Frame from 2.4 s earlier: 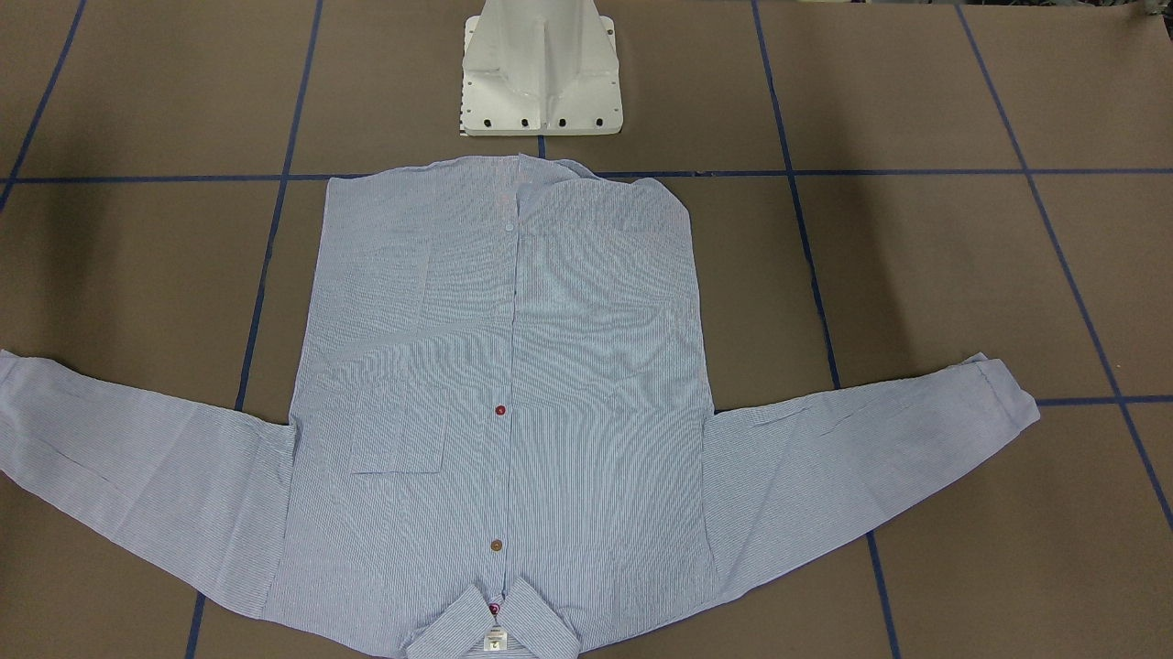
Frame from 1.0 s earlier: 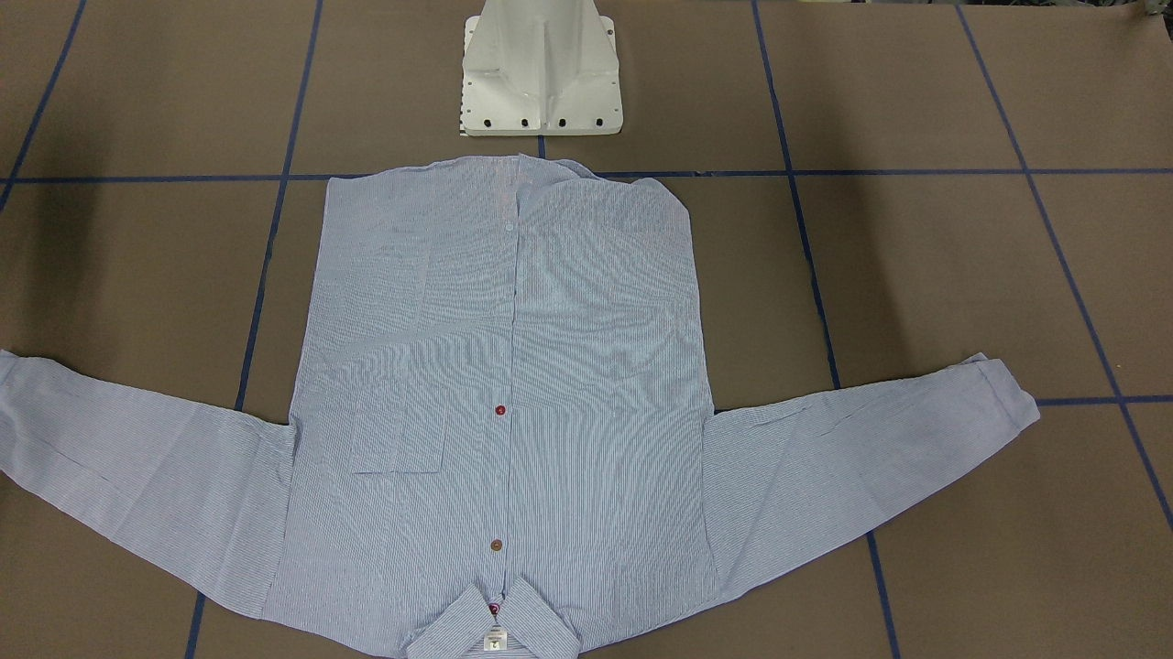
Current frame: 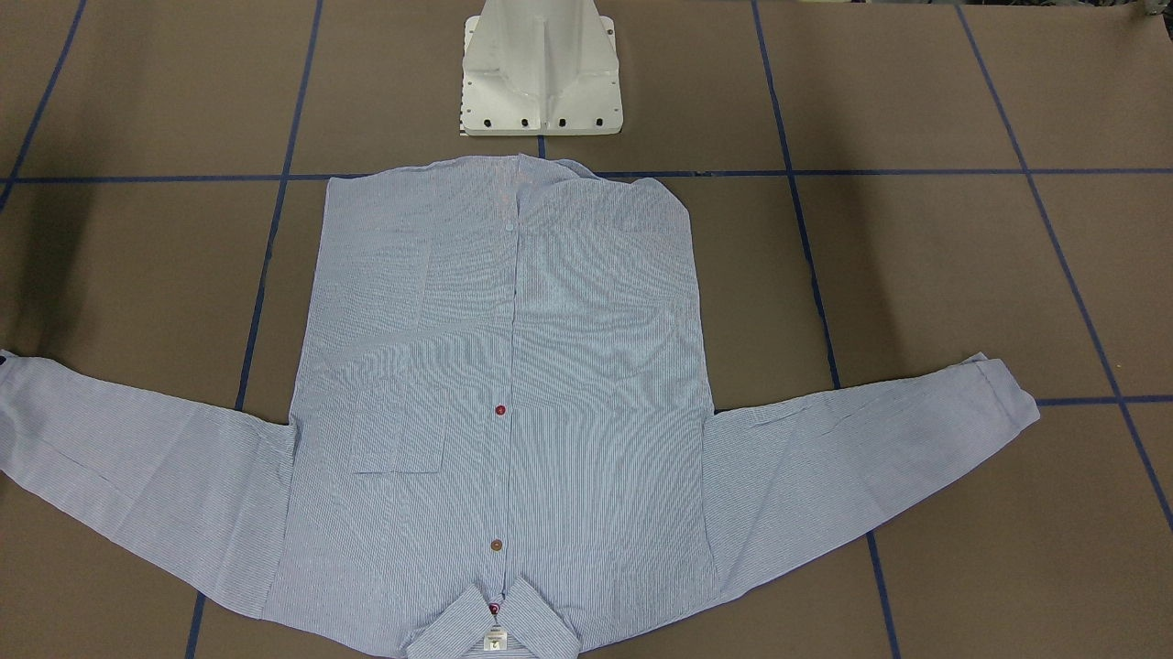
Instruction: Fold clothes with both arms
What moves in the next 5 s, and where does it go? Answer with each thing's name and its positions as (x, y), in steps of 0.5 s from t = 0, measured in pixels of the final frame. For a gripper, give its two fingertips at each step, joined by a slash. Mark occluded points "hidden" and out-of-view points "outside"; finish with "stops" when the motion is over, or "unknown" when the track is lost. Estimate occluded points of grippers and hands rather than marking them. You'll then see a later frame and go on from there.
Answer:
light blue striped shirt: (500, 428) (500, 428) (500, 428) (500, 428) (500, 428) (512, 428) (529, 427) (540, 425) stops
robot's right gripper: outside (14, 374)/outside (18, 372)/outside (11, 369)/outside (9, 365)/(9, 365) (88, 402)/(87, 401) (290, 431)/(290, 431) (509, 428)/(508, 428) (610, 410)/(607, 410) (662, 401)/(612, 389) (645, 385)/(578, 363)

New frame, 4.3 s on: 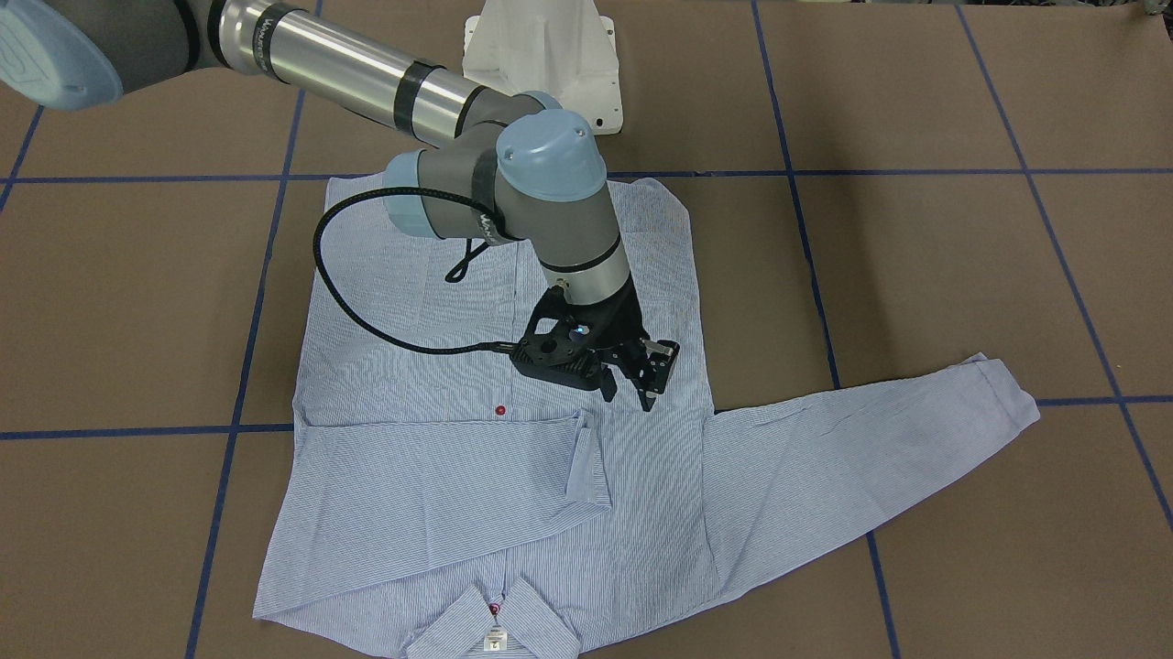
light blue striped shirt: (546, 421) (546, 421) (546, 421) (546, 421) (546, 421) (546, 421) (537, 419) (525, 418) (514, 416) (508, 414) (503, 412)
robot's left gripper: outside outside (1167, 295)/(1107, 285) (1072, 361)/(1023, 362) (1049, 387)/(1007, 391) (1025, 391)/(996, 394) (1003, 396)/(1003, 396) (920, 416)/(920, 416) (635, 407)/(635, 407) (447, 411)/(446, 411) (387, 414)/(386, 415)
robot's right gripper: (646, 406)/(614, 398) (673, 388)/(604, 369) (538, 399)/(476, 374) (431, 409)/(371, 384) (413, 405)/(354, 380) (411, 404)/(352, 379) (412, 404)/(353, 379) (338, 423)/(280, 395) (151, 436)/(86, 415) (93, 423)/(28, 404) (91, 421)/(26, 403)

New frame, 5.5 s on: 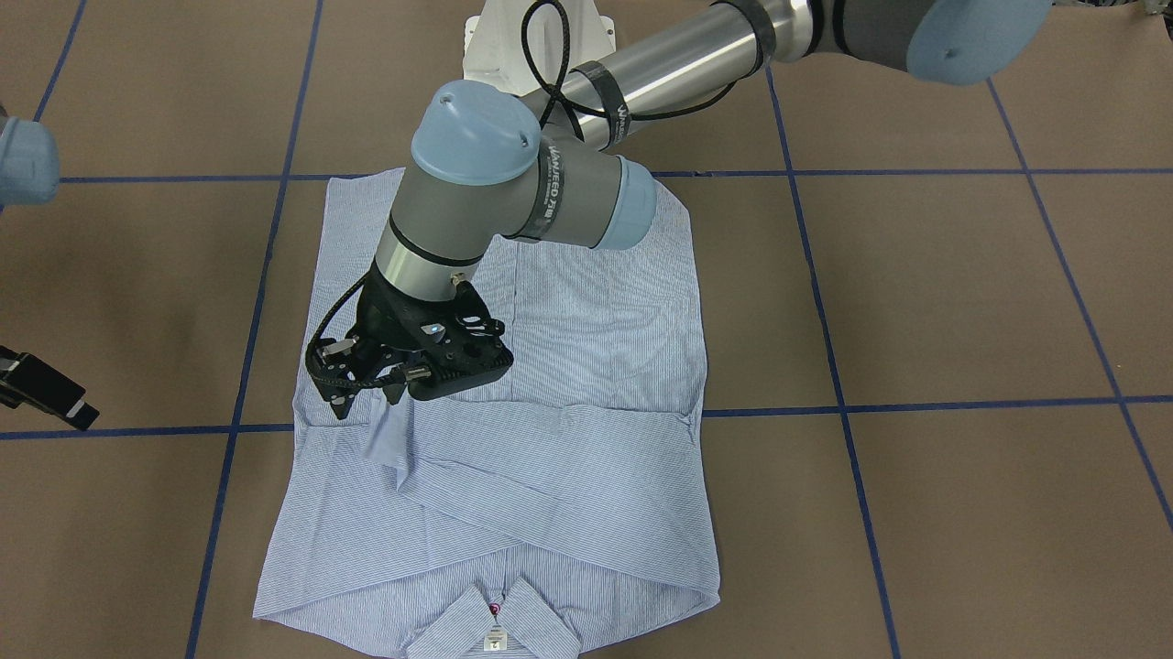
robot's left gripper: (376, 404)/(349, 411) (433, 340)/(369, 348) (603, 297)/(551, 293) (689, 278)/(640, 268) (696, 271)/(646, 261) (695, 268)/(646, 257) (697, 268)/(647, 257) (699, 269)/(649, 258) (707, 259)/(659, 253) (712, 215)/(674, 222) (683, 177)/(651, 188)
robot's right gripper: (90, 421)/(26, 401) (187, 363)/(128, 344) (312, 233)/(263, 213) (361, 180)/(320, 158) (353, 189)/(317, 168) (349, 190)/(323, 175) (349, 189)/(328, 177) (343, 188)/(332, 182) (339, 182)/(339, 182) stops

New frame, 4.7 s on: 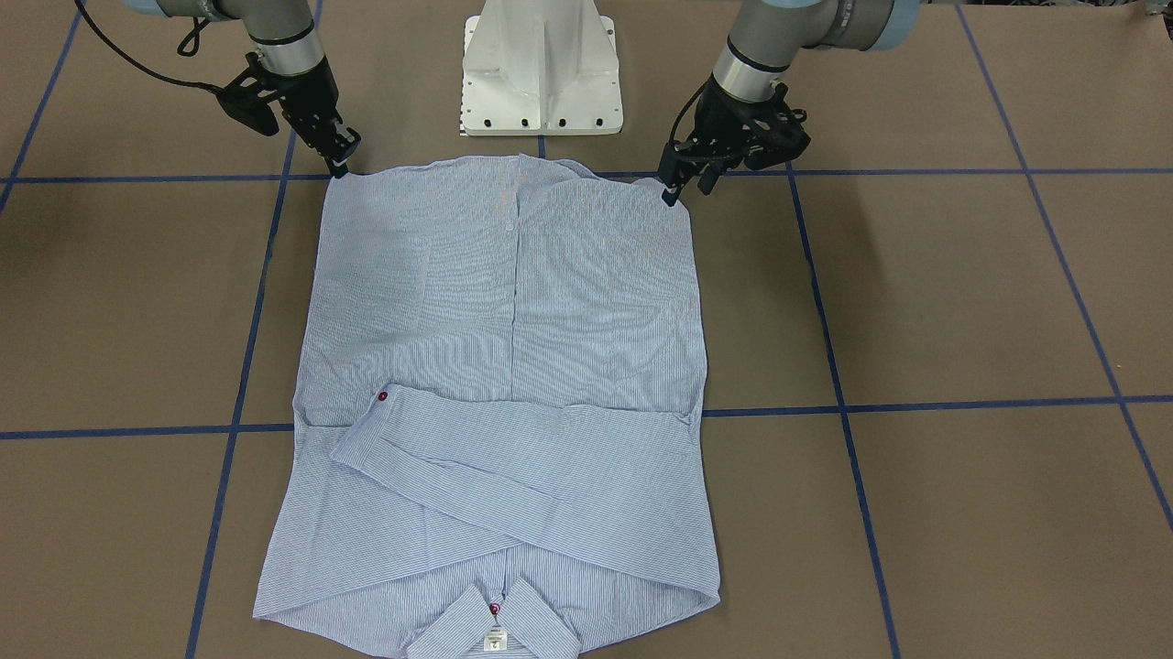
light blue striped shirt: (499, 410) (499, 410) (499, 410) (499, 410) (499, 410) (499, 410) (499, 409) (500, 406) (500, 404) (502, 426) (503, 460)
robot's left gripper: (699, 194)/(666, 204) (672, 168)/(643, 179) (665, 174)/(638, 184) (659, 183)/(637, 191) (647, 192)/(647, 192) (658, 180)/(658, 180) (656, 155)/(656, 155) (648, 120)/(648, 120) (665, 182)/(665, 182) (712, 271)/(712, 271) (717, 394)/(717, 395)
robot's right gripper: (341, 177)/(341, 176) (338, 178)/(338, 178) (337, 179)/(337, 179) (335, 180)/(335, 180) (335, 180)/(334, 180) (324, 179)/(324, 179) (304, 172)/(304, 172) (306, 162)/(305, 162) (282, 185)/(282, 184) (259, 294)/(259, 294) (232, 390)/(232, 389)

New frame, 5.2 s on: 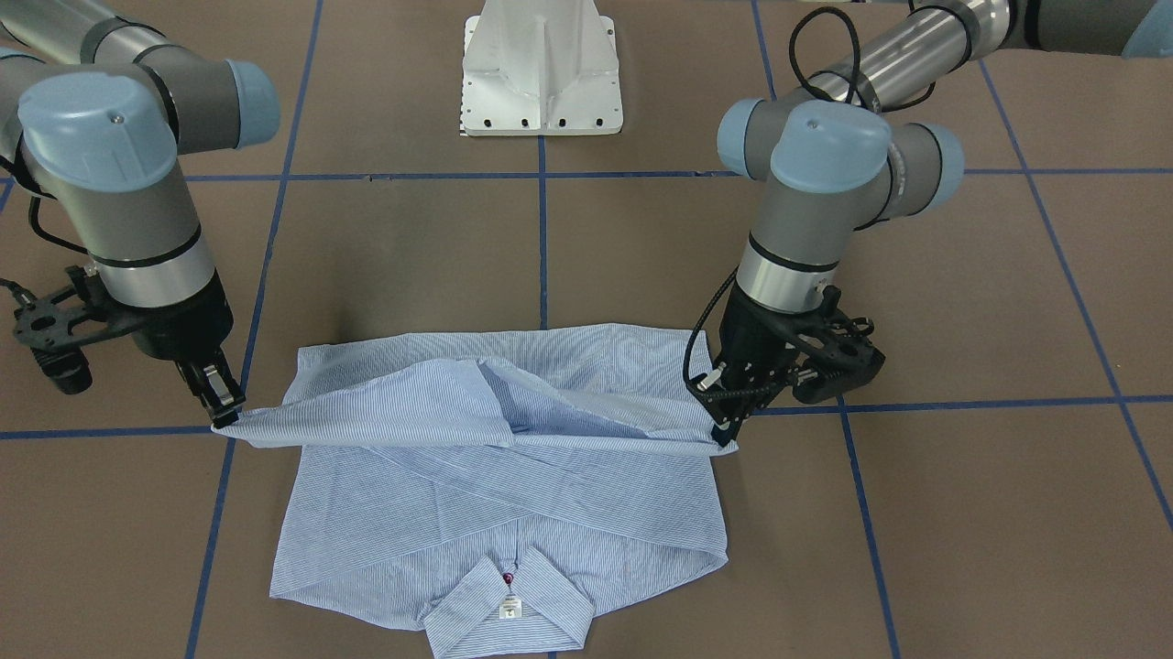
light blue striped shirt: (504, 472) (503, 479) (502, 487) (502, 489) (502, 489) (502, 489) (502, 489) (502, 489) (502, 489) (467, 449) (443, 379)
robot's left gripper: (721, 438)/(721, 438) (733, 531)/(733, 532) (740, 565)/(735, 567) (777, 572)/(741, 587) (788, 532)/(752, 545) (795, 521)/(759, 533) (799, 517)/(763, 529) (800, 516)/(764, 529) (800, 512)/(763, 526) (800, 511)/(763, 524) (765, 454)/(729, 462)
robot's right gripper: (228, 418)/(227, 418) (235, 497)/(235, 497) (243, 542)/(242, 541) (252, 568)/(231, 537) (261, 468)/(237, 439) (302, 383)/(276, 357) (313, 388)/(288, 359) (329, 396)/(307, 367) (323, 384)/(318, 377) (303, 323)/(302, 323) (324, 150)/(324, 150)

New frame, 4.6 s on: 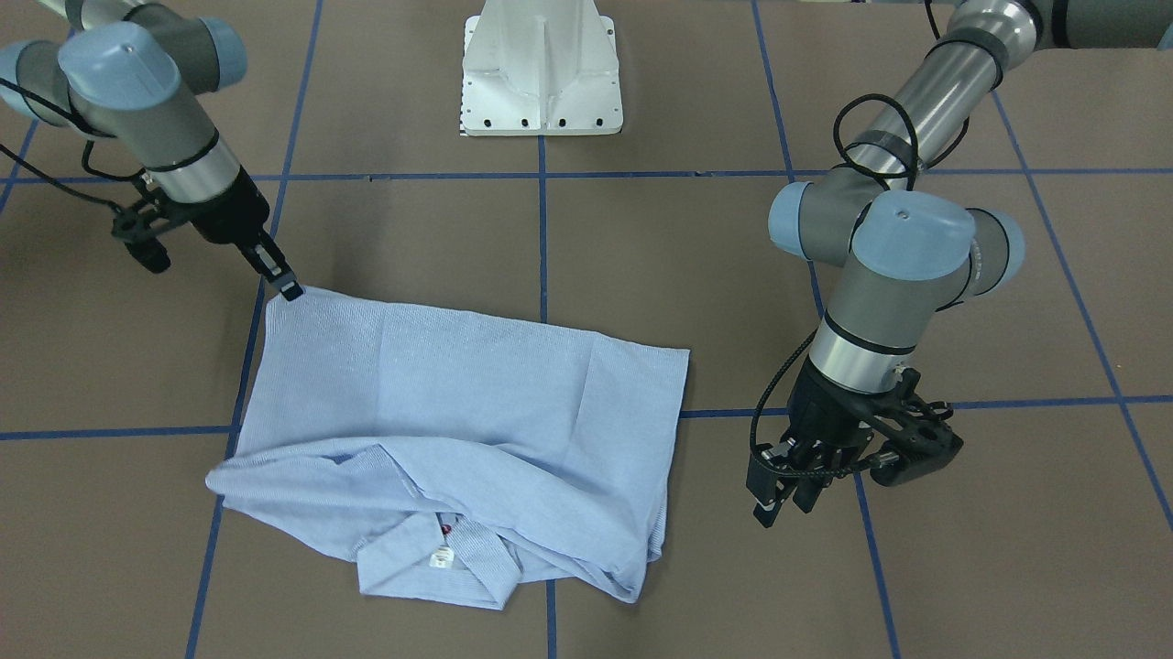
light blue striped shirt: (460, 441) (438, 363) (417, 286) (398, 218) (398, 218) (398, 218) (398, 218) (399, 219) (415, 230) (439, 259) (477, 320)
robot's left gripper: (799, 508)/(762, 521) (749, 432)/(714, 438) (676, 320)/(644, 323) (636, 263)/(604, 269) (619, 247)/(588, 255) (603, 249)/(572, 256) (594, 256)/(565, 263) (586, 261)/(562, 266) (572, 274)/(572, 275) (609, 336)/(609, 336) (640, 485)/(639, 485)
robot's right gripper: (298, 295)/(298, 294) (331, 115)/(330, 115) (355, 18)/(345, 12) (377, 79)/(336, 51) (344, 210)/(305, 177) (321, 242)/(282, 211) (317, 244)/(278, 213) (316, 247)/(277, 216) (313, 256)/(275, 224) stops

